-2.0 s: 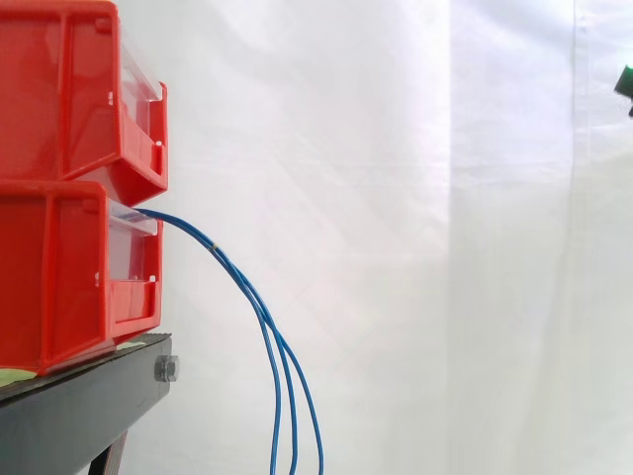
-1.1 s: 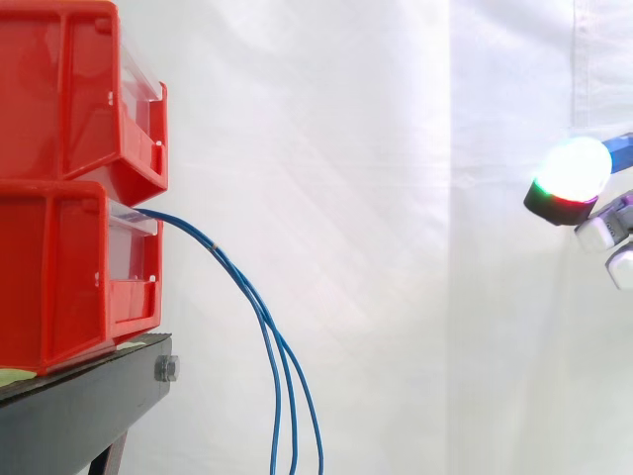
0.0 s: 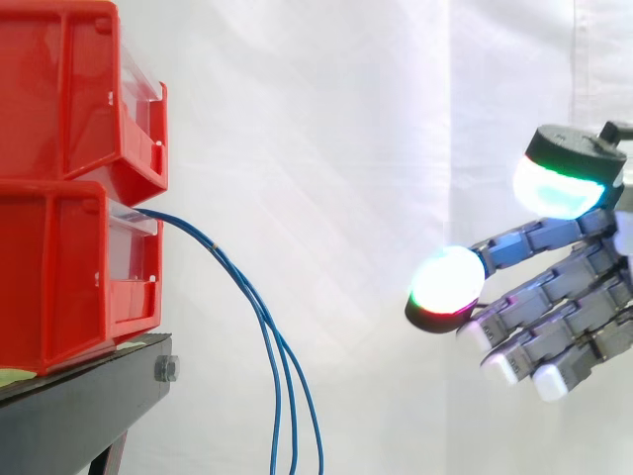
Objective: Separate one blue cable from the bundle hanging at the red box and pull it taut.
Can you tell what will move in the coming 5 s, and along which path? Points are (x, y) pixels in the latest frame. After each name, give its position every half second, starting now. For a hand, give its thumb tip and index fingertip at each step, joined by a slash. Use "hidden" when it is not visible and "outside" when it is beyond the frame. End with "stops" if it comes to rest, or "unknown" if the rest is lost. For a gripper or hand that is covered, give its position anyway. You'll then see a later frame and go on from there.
single blue cable: (259, 309) (259, 309) (259, 309) (259, 309) (259, 309) (264, 306) (298, 298) (328, 284) (342, 261) (356, 260) (356, 261)
taped pair of blue cables: (262, 308) (262, 308) (262, 308) (261, 308) (255, 308) (260, 304) (287, 294) (315, 281) (337, 265) (336, 257) (339, 260)
five-fingered robot hand: (544, 195)/(445, 275) (456, 253)/(369, 329) (402, 262)/(305, 337) (384, 261)/(281, 335) (345, 249)/(227, 328) (331, 227)/(211, 299) (324, 223)/(235, 282) (322, 219)/(258, 266) (329, 206)/(269, 246) (330, 224)/(283, 245) (329, 209)/(283, 248)

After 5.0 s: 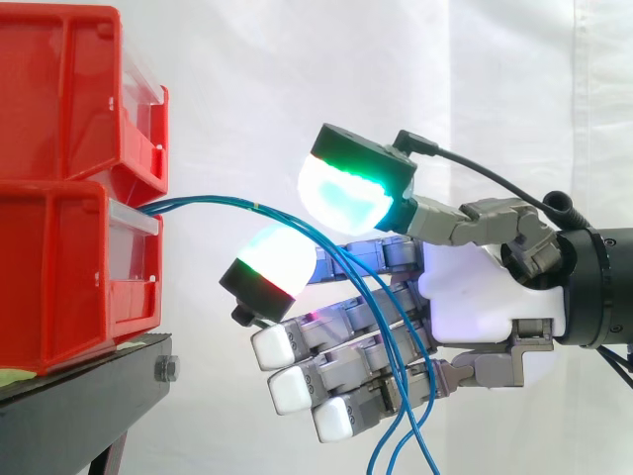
single blue cable: (356, 261) (359, 259) (360, 260) (364, 263) (368, 263) (369, 259) (371, 255) (381, 250) stops
taped pair of blue cables: (339, 260) (334, 262) (339, 261) (338, 264) (338, 263) (338, 256) (340, 252) (354, 252) stops
five-fingered robot hand: (329, 209)/(283, 248) (331, 225)/(278, 243) (335, 217)/(275, 240) (338, 231)/(277, 238) (341, 231)/(280, 236) (340, 215)/(286, 233) (339, 218)/(296, 229) (351, 216)/(301, 227) (335, 207)/(301, 227) (344, 215)/(301, 227) (324, 202)/(301, 229)

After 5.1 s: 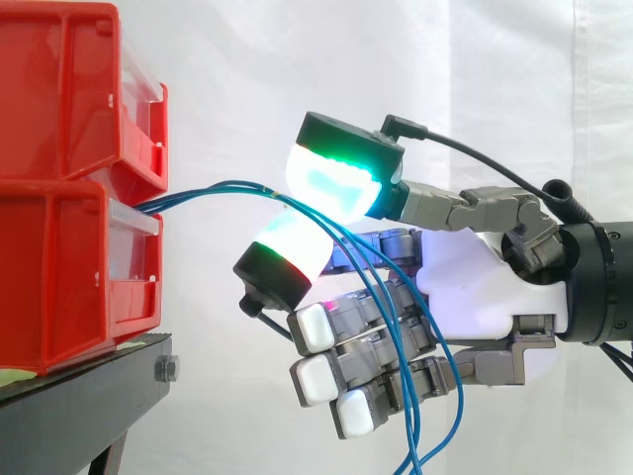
single blue cable: (379, 253) (376, 255) (373, 257) (373, 255) (374, 255) (377, 259) (379, 264) (379, 266) (380, 268) (380, 273) (379, 277)
taped pair of blue cables: (353, 252) (349, 253) (344, 253) (348, 253) (349, 252) (348, 255) (345, 259) (344, 260) (343, 260) (342, 263) (338, 264)
five-fingered robot hand: (318, 198)/(301, 230) (327, 207)/(299, 231) (335, 217)/(297, 232) (333, 214)/(297, 233) (330, 201)/(297, 234) (327, 201)/(297, 235) (322, 209)/(299, 238) (332, 212)/(300, 240) (342, 216)/(302, 241) (333, 213)/(303, 245) (334, 226)/(303, 245)

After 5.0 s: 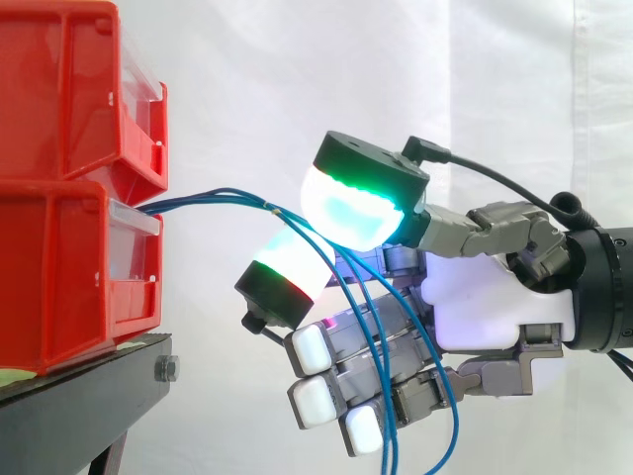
taped pair of blue cables: (338, 264) (340, 265) (341, 266) (342, 266) (339, 267) (338, 268) (339, 268) (308, 279) (277, 290) (258, 297) (256, 299)
five-fingered robot hand: (334, 226)/(303, 245) (333, 224)/(304, 248) (331, 223)/(305, 250) (332, 223)/(307, 252) (340, 234)/(307, 252) (347, 248)/(307, 252) (335, 224)/(307, 251) (332, 218)/(309, 253) (329, 213)/(312, 255) (327, 214)/(314, 257) (325, 224)/(315, 257)

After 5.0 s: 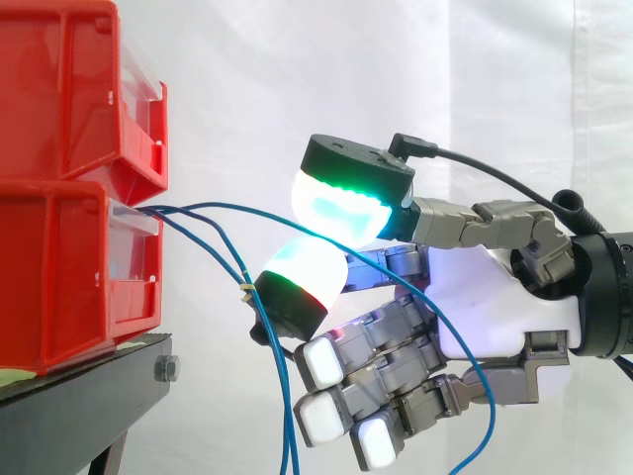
single blue cable: (391, 274) (405, 272) (427, 249) (431, 207) (423, 194) (433, 201) (428, 210) (420, 220) (411, 230) (412, 233) (414, 235)
taped pair of blue cables: (256, 299) (252, 305) (248, 312) (254, 313) (258, 310) (253, 311) (255, 310) (259, 310) stops
five-fingered robot hand: (325, 224)/(315, 257) (344, 229)/(335, 263) (382, 219)/(373, 253) (401, 186)/(392, 218) (385, 173)/(378, 204) (382, 177)/(375, 210) (380, 184)/(375, 222) (378, 191)/(376, 234) (375, 198)/(378, 246) (375, 207)/(377, 251) (375, 216)/(376, 254)

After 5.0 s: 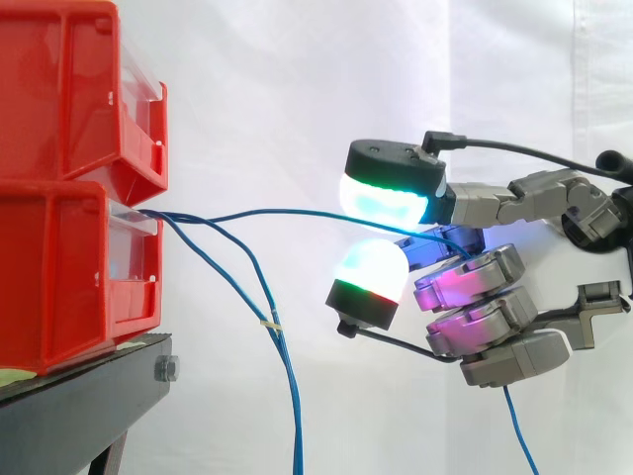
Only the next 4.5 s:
single blue cable: (414, 235) (410, 236) (410, 236) (411, 233) (408, 239) (408, 230) (408, 216) (408, 202) stops
five-fingered robot hand: (375, 216)/(376, 254) (375, 214)/(375, 253) (377, 214)/(374, 252) (377, 208)/(373, 252) (376, 219)/(373, 252) (375, 210)/(371, 241) (373, 194)/(372, 224) (372, 179)/(374, 208) stops

